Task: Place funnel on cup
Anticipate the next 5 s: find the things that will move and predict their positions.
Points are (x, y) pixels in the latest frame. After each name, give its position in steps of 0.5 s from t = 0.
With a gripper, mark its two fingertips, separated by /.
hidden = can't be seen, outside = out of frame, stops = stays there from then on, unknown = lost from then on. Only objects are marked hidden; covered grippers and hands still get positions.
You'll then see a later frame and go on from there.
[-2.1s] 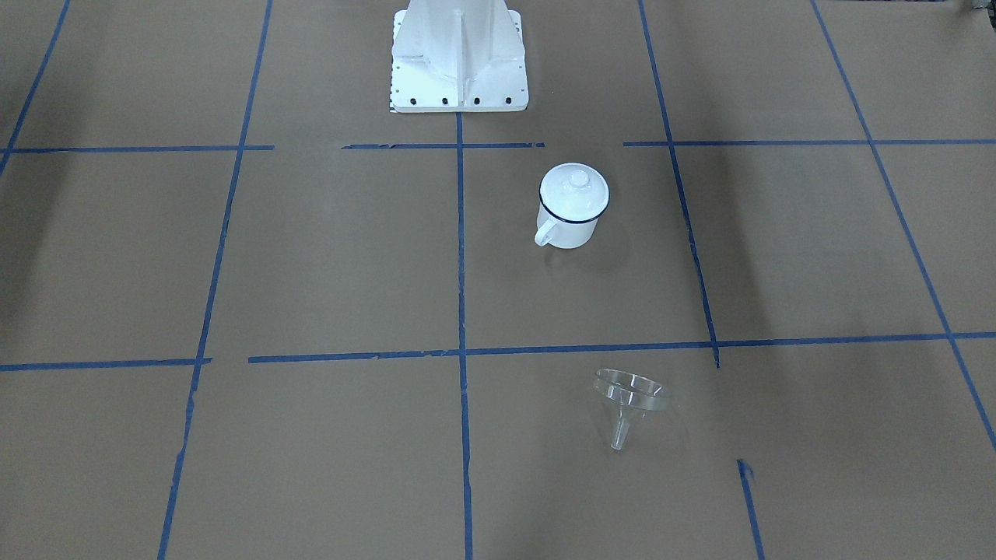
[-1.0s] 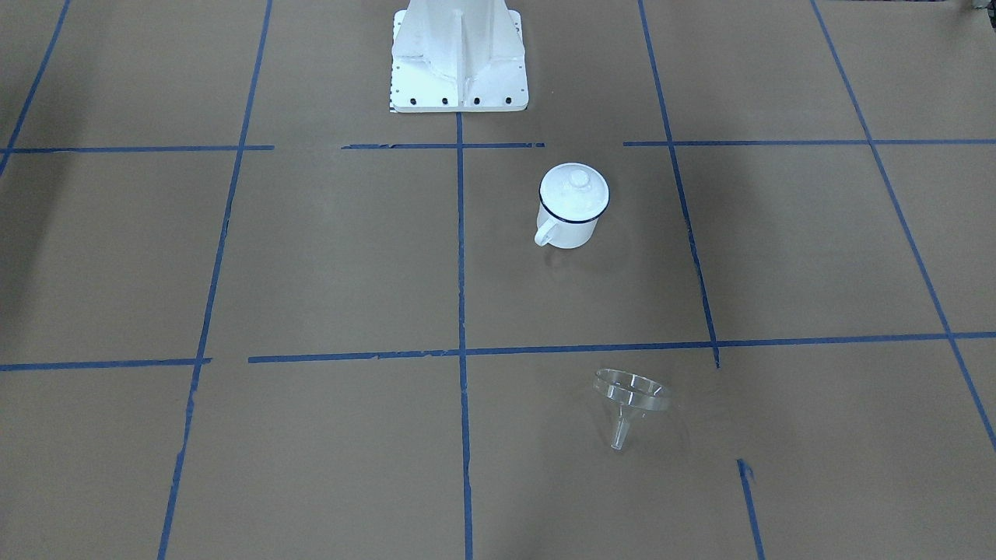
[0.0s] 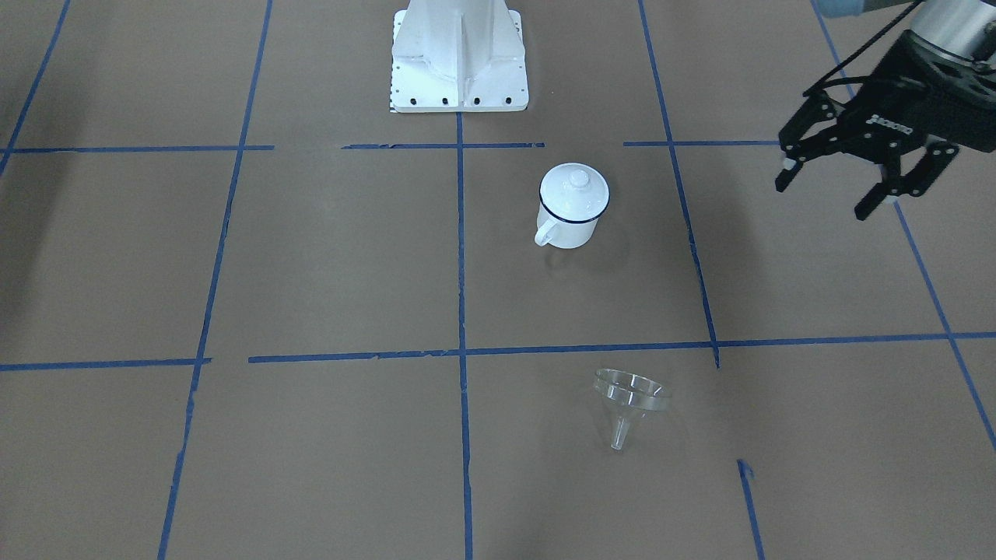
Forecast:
robot's left gripper: (852, 217)/(778, 191) (721, 189)/(657, 174) (645, 167)/(583, 166) (611, 179)/(554, 183) (607, 183)/(554, 187) (599, 182)/(555, 184) (593, 182)/(557, 184) (591, 182)/(560, 184) (596, 182)/(566, 184) (590, 180)/(569, 182) (593, 167)/(572, 168)

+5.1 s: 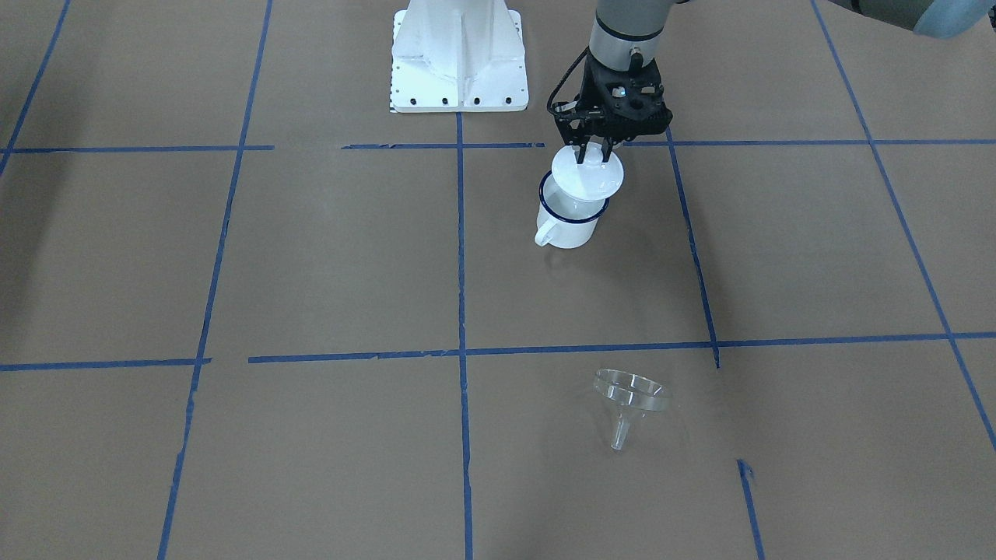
white round lid: (587, 171) (632, 185) (652, 214) (665, 234) (665, 237) hidden hidden hidden hidden hidden hidden
clear funnel: (630, 403) (630, 403) (630, 403) (630, 403) (630, 403) (630, 403) (630, 403) (630, 403) (632, 402) (633, 402) (641, 366)
robot's left gripper: (603, 160)/(582, 162) (664, 166)/(642, 166) (679, 205)/(659, 204) (679, 230)/(660, 228) (691, 228)/(641, 224) (710, 251)/(656, 255) (675, 316)/(640, 342) (629, 357)/(604, 387) (620, 377)/(596, 405) (614, 399)/(610, 403) (619, 379)/(616, 381)

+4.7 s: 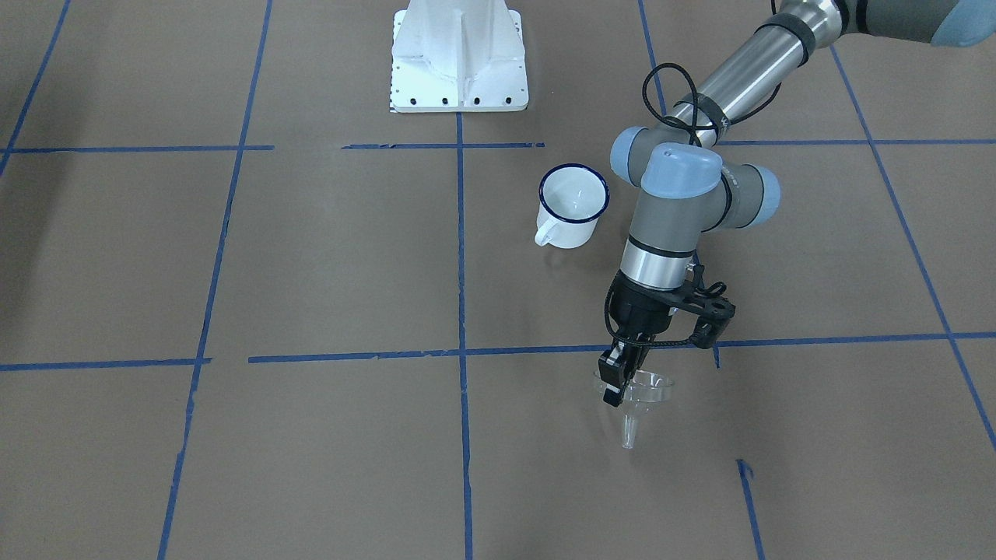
clear funnel: (633, 401) (647, 340) (636, 262) (620, 179) (609, 162) (599, 165) (590, 168) (585, 173) (581, 180) stops
robot's left gripper: (614, 400)/(612, 402) (625, 344)/(622, 346) (635, 234)/(631, 235) (592, 169)/(588, 171) (573, 150)/(569, 151) (564, 163)/(559, 164) (556, 166)/(551, 167) (552, 173)/(548, 174) (561, 190)/(549, 193) (578, 182)/(525, 195) (590, 177)/(527, 182)

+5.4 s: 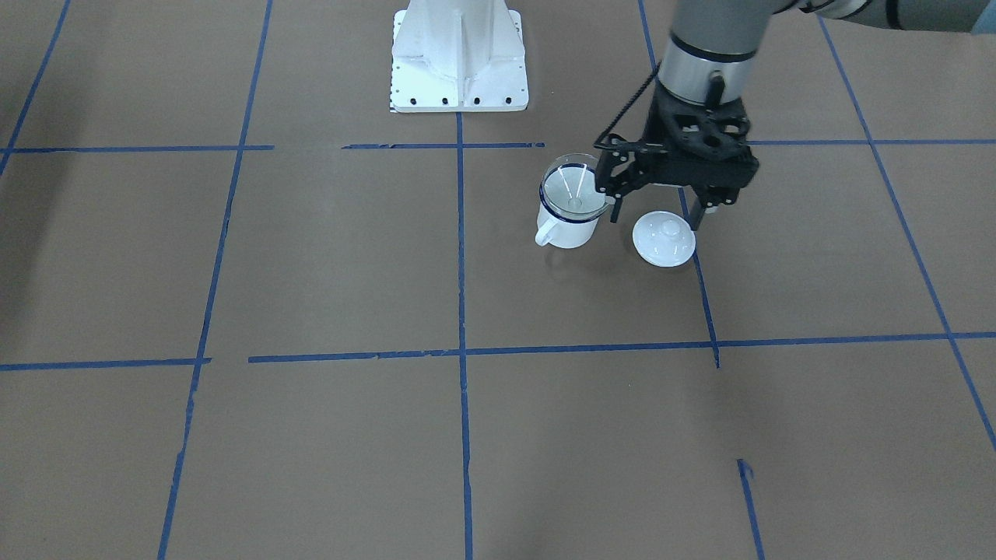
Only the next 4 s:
robot's left gripper: (686, 226)/(614, 219) (927, 287)/(848, 273) outside outside stops

